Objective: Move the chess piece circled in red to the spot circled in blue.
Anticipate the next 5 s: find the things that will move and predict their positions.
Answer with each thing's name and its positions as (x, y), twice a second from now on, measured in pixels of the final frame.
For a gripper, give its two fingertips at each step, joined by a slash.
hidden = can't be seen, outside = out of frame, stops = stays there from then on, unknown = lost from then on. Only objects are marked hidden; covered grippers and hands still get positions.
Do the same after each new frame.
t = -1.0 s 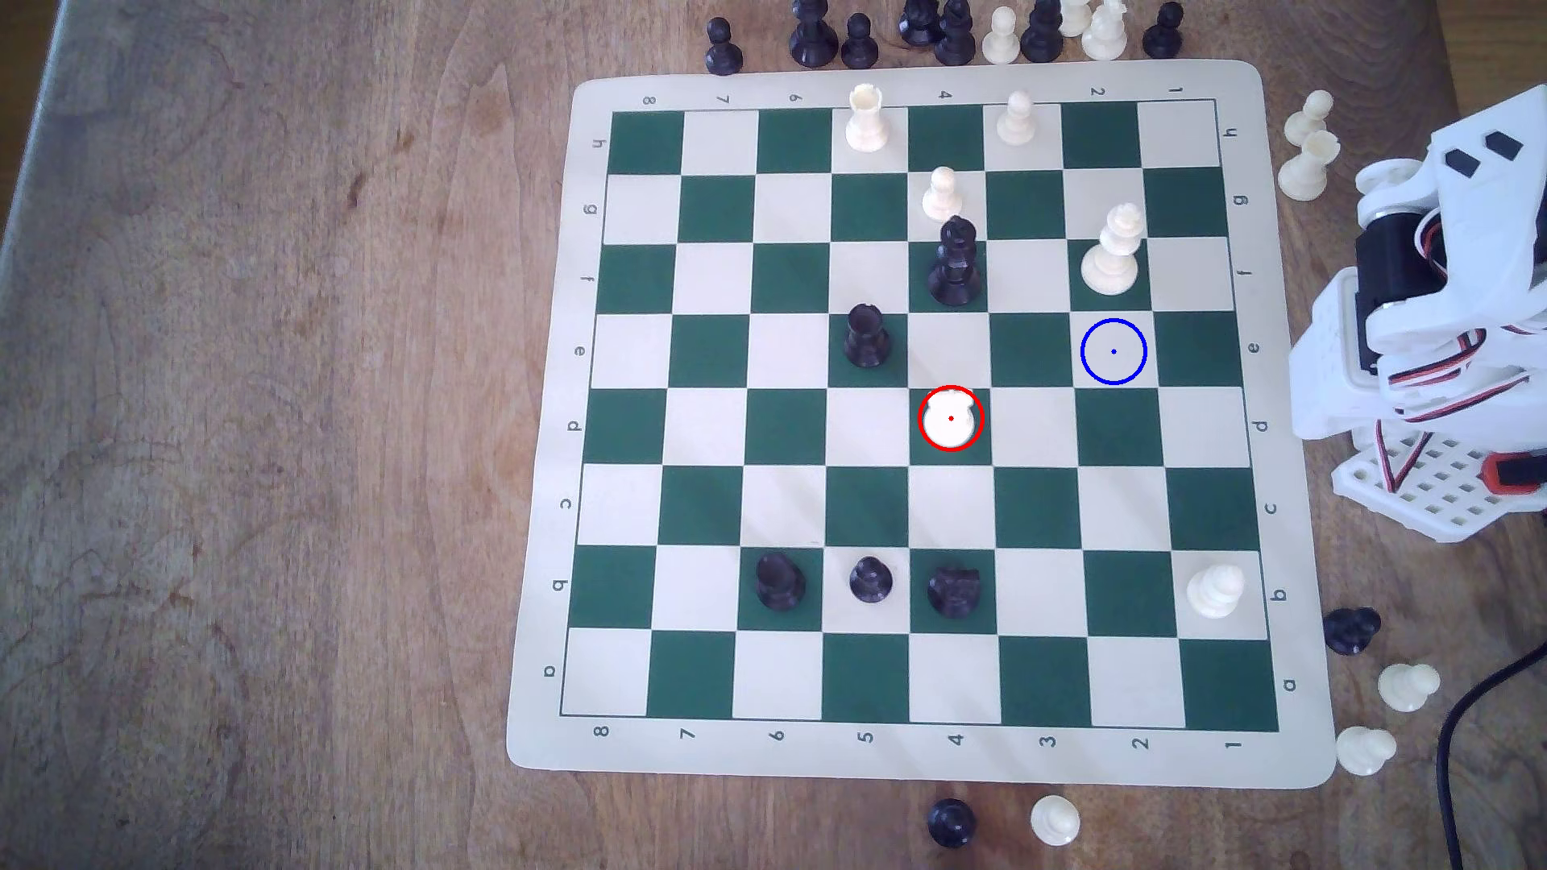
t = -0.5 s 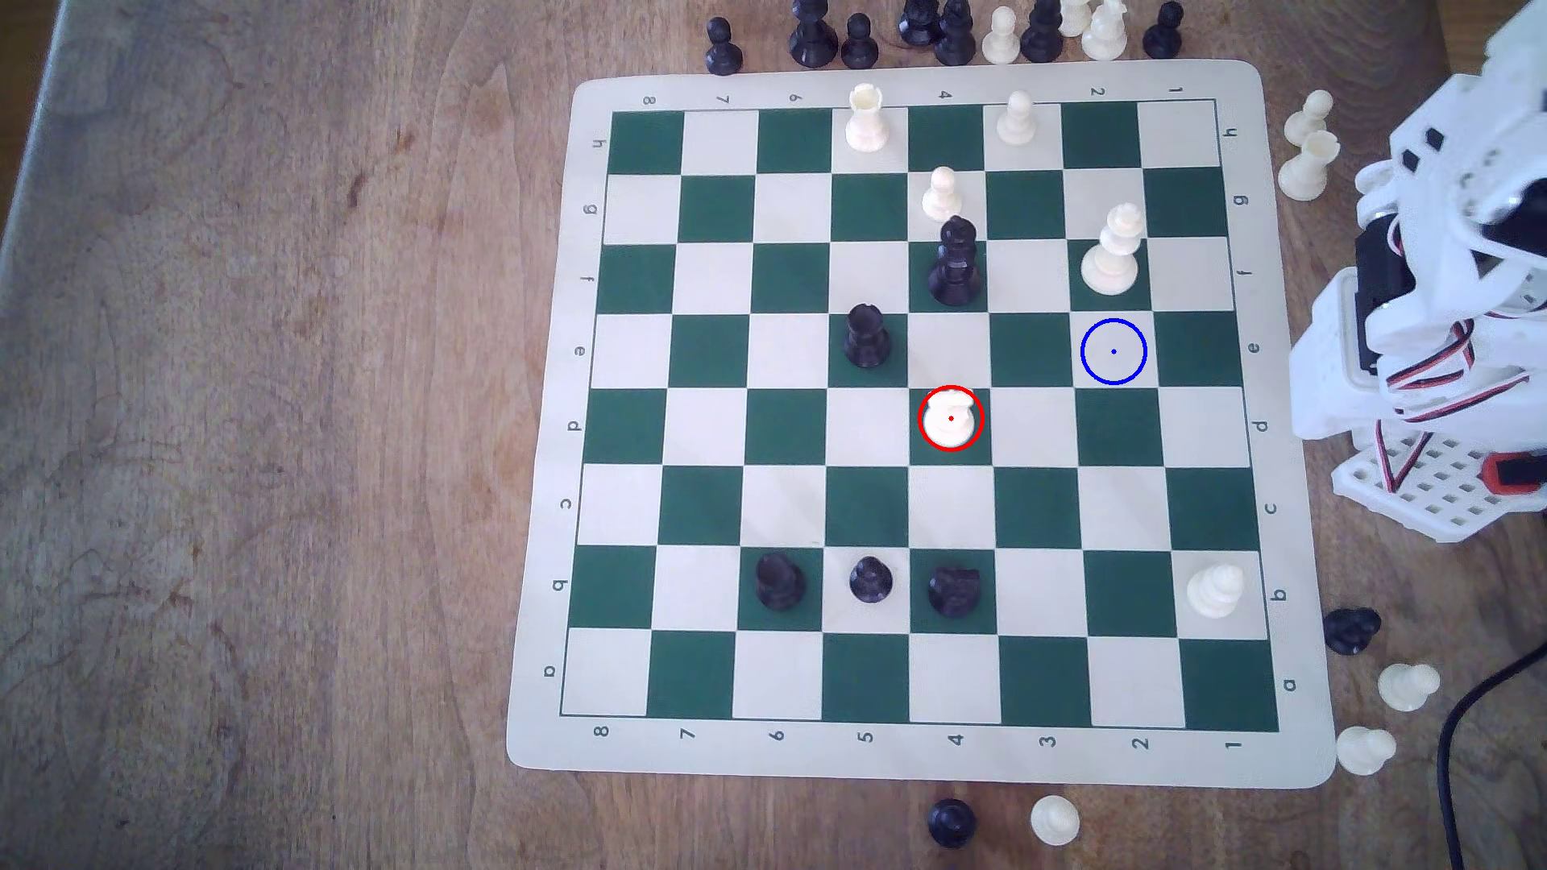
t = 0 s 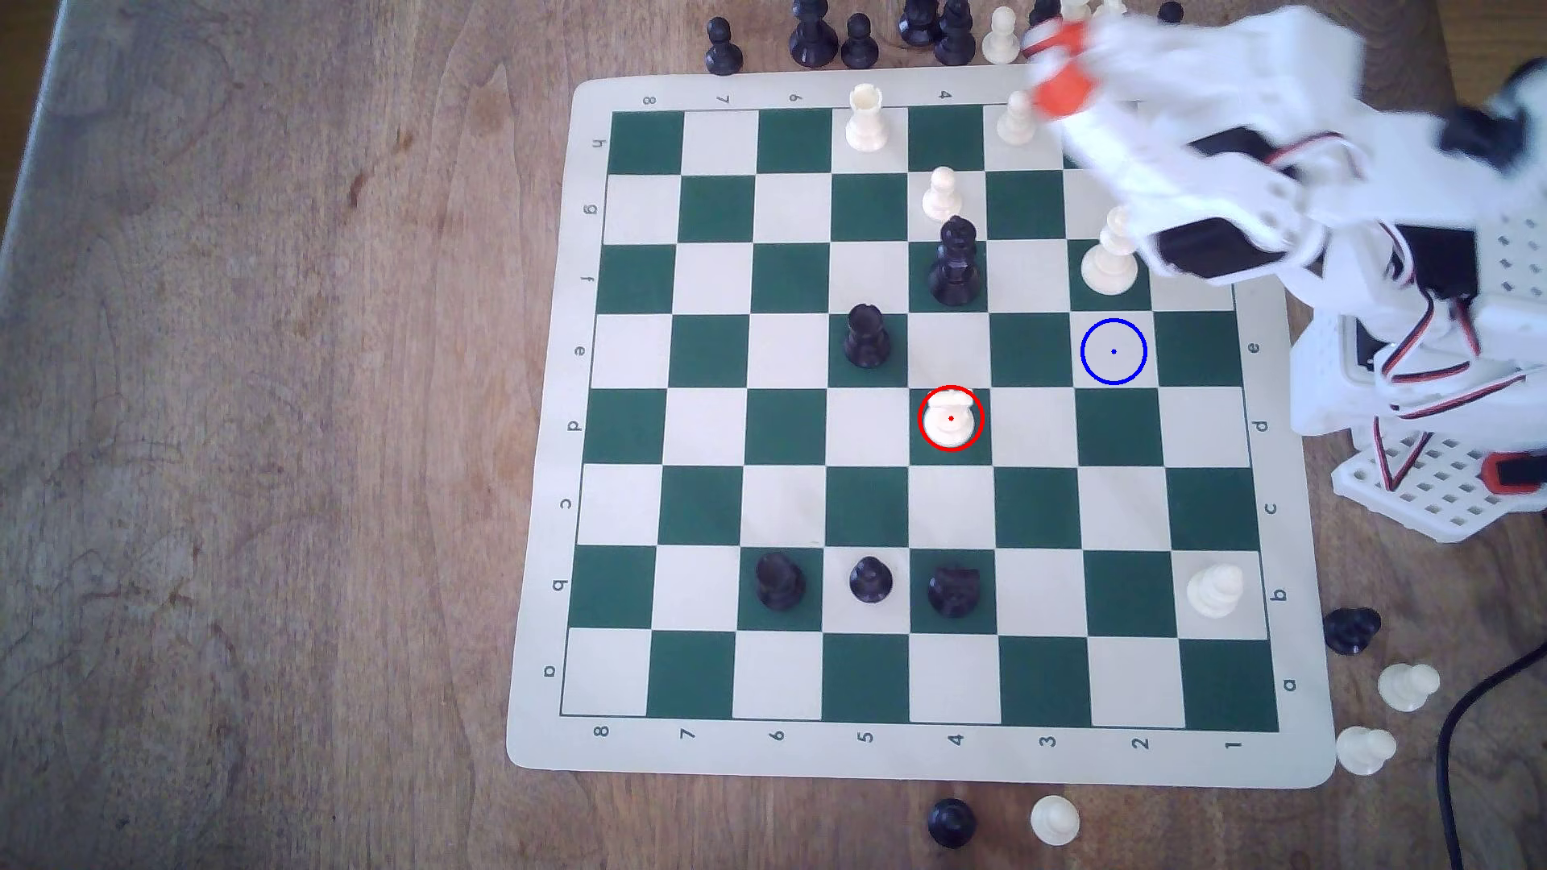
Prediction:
white chess piece: (950, 418) (950, 418) (950, 418) (950, 418) (950, 418) (950, 418) (950, 418) (950, 418) hidden hidden (962, 370)
gripper: (1015, 93)/(1015, 92) (918, 238)/(918, 237) (966, 342)/(954, 304) (978, 387)/(960, 345) (947, 415)/(930, 377) (955, 427)/(945, 398) (949, 437)/(942, 412) (955, 450)/(947, 425) (934, 443)/(927, 415) (923, 452)/(921, 445) (956, 402)/(954, 394)

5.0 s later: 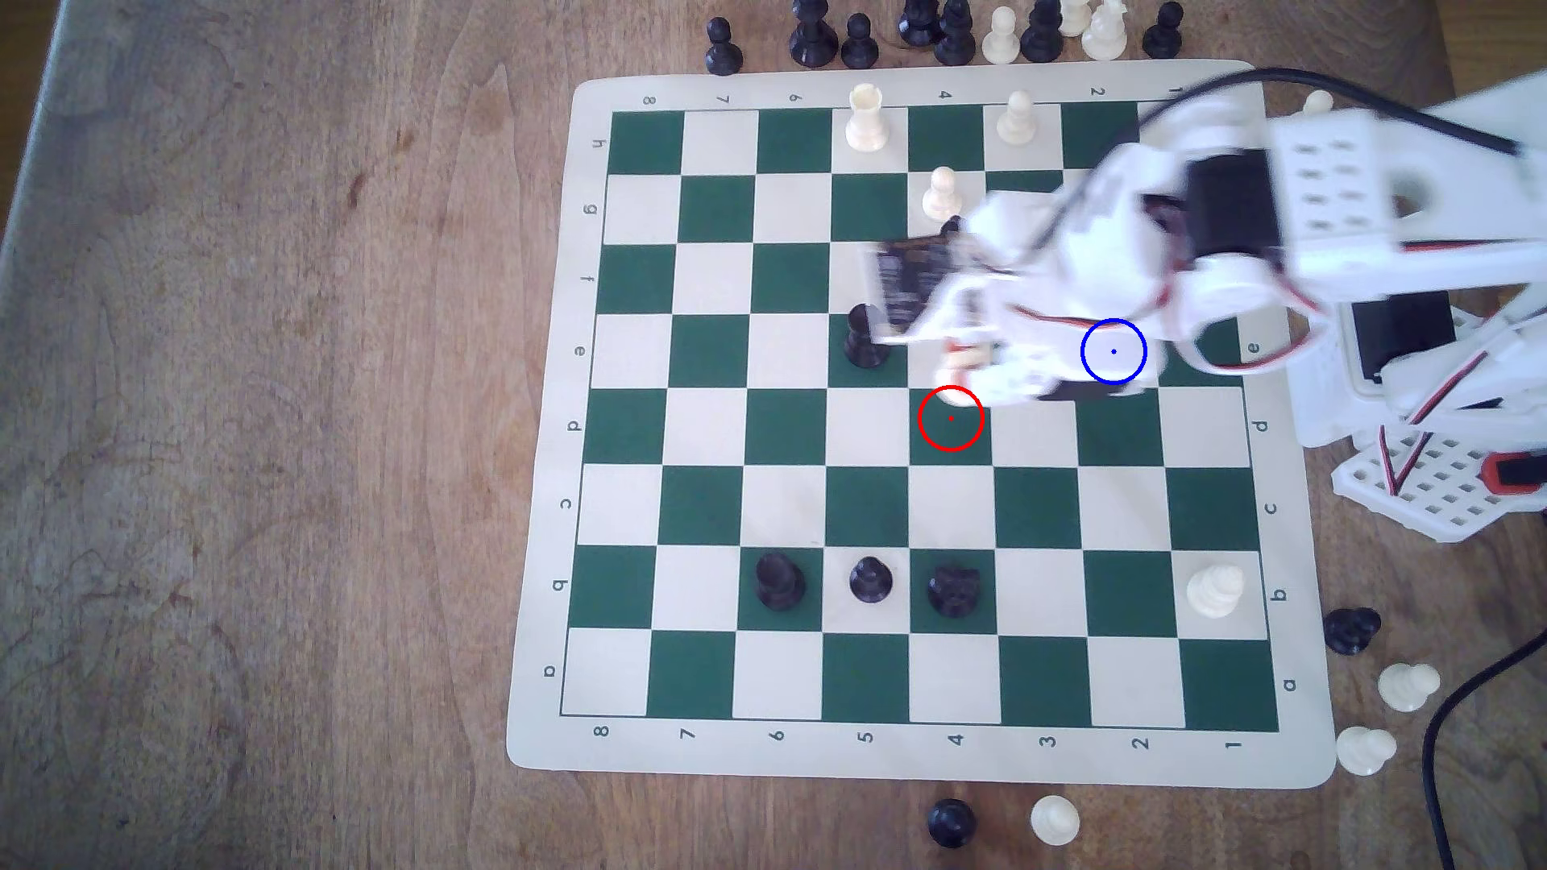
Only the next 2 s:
white chess piece: (962, 370) (1055, 344) (1106, 333) (1114, 339) (1112, 345)
gripper: (956, 402)/(954, 394) (1060, 362)/(1059, 354) (1098, 347)/(1098, 340) (1110, 358)/(1109, 350) (1122, 367)/(1121, 360)

